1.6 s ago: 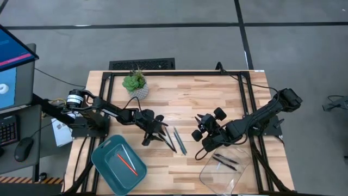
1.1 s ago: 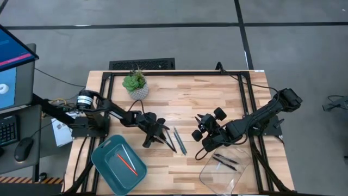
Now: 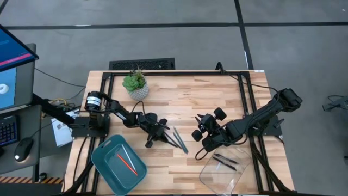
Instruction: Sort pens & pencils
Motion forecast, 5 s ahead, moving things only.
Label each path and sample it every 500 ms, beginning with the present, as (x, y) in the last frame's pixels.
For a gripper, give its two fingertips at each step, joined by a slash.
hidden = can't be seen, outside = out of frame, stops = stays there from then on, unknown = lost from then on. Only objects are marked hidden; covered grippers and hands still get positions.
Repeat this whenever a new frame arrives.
black pen: (167, 142) (167, 142) (167, 141) (167, 139) (166, 136) (166, 133) (166, 128) (165, 129) (164, 132) stops
robot's left gripper: (166, 143)/(166, 144) (166, 143)/(166, 144) (166, 143)/(166, 144) (167, 143)/(166, 144) (167, 142)/(167, 142) (165, 133)/(165, 133) (167, 127)/(166, 127) (165, 129)/(165, 130) stops
robot's right gripper: (195, 117)/(198, 114) (195, 117)/(198, 114) (195, 117)/(198, 114) (195, 117)/(198, 114) (195, 117)/(198, 114) (195, 117)/(198, 114) (192, 118)/(194, 115) (195, 125)/(198, 122) (186, 136)/(188, 133) (177, 143)/(178, 138) (177, 136)/(179, 132)

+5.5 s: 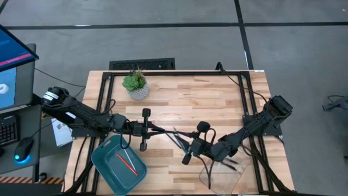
robot's right gripper: (175, 135)/(177, 131) (173, 136)/(175, 132) (173, 140)/(175, 134) (170, 139)/(174, 129) (169, 139)/(172, 132) (169, 139)/(171, 132) stops

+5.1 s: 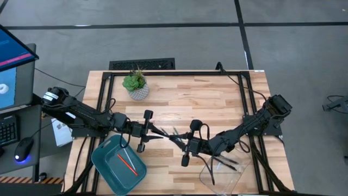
black pen: (164, 134) (164, 134) (164, 134) (164, 134) (164, 134) (164, 136) (166, 135) (174, 136) (182, 138) (189, 142) (196, 149)
robot's right gripper: (169, 137)/(170, 134) (169, 137)/(170, 134) (169, 137)/(170, 134) (169, 137)/(170, 134) (169, 138)/(170, 135) (169, 139)/(170, 136) (171, 139)/(172, 136) (179, 141)/(180, 138) (186, 141)/(188, 139) (195, 147)/(197, 144) (202, 151)/(204, 149)

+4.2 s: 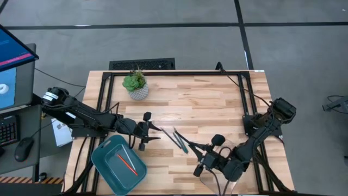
black pen: (184, 139) (191, 145) (199, 151) (208, 157) (221, 163) (228, 166) (227, 166) (224, 165) (223, 160) stops
robot's left gripper: (162, 131)/(161, 137) (162, 129)/(161, 136) (162, 126)/(162, 132) (163, 121)/(163, 127) stops
robot's right gripper: (188, 144)/(190, 141) (200, 148)/(202, 145) (203, 154)/(205, 151) (217, 171)/(218, 168) (232, 166)/(233, 162) (244, 170)/(244, 166) (242, 169)/(241, 165) (237, 170)/(237, 167) (227, 161)/(227, 158) stops

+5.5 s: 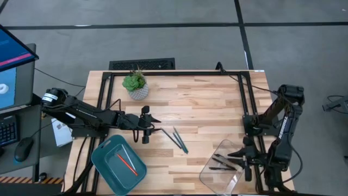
robot's left gripper: (161, 123)/(161, 129) (161, 122)/(161, 129) (161, 122)/(161, 129) (161, 122)/(161, 129) (161, 125)/(160, 131) (169, 130)/(168, 136) (168, 132)/(166, 137) (167, 133)/(165, 138) (168, 134)/(165, 139) (169, 131)/(167, 137) (171, 135)/(169, 140)
robot's right gripper: (228, 160)/(228, 155) (224, 150)/(225, 145) (206, 137)/(208, 133) (197, 127)/(200, 124) (195, 123)/(198, 120) stops

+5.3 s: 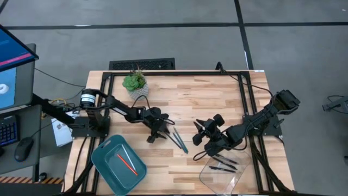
robot's left gripper: (170, 134)/(167, 139) (169, 134)/(167, 138) (171, 135)/(168, 140) (172, 137)/(169, 142) (172, 140)/(170, 144) (170, 143)/(168, 146) stops

